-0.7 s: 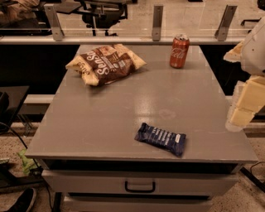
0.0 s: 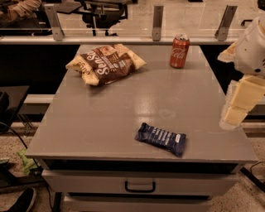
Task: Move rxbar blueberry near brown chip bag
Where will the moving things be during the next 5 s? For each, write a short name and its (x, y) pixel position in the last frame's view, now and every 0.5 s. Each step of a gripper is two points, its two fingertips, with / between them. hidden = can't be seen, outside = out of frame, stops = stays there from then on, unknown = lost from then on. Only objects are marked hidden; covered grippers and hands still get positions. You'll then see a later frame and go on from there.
blue rxbar blueberry snack bar: (161, 139) (161, 139) (161, 139) (161, 139) (161, 139) (161, 139) (161, 140) (160, 137) (157, 130) (150, 118) (139, 101)
robot gripper with cream fingers: (227, 126)/(219, 58) (207, 135)/(203, 70) (188, 143)/(187, 82) (171, 152)/(174, 94) (164, 157)/(168, 102) (160, 156)/(164, 112) (159, 149)/(162, 131) (159, 145)/(161, 132) (156, 138)/(159, 126) (149, 126)/(152, 114) (139, 108)/(141, 98)

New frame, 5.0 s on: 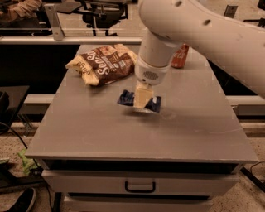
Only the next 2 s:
blue rxbar blueberry snack bar: (139, 101) (132, 90) (129, 84) (128, 80) (127, 77)
robot gripper with cream fingers: (139, 108)/(141, 98) (131, 95)/(133, 86) (127, 88)/(130, 80) (126, 85)/(129, 77) (125, 81)/(128, 73)

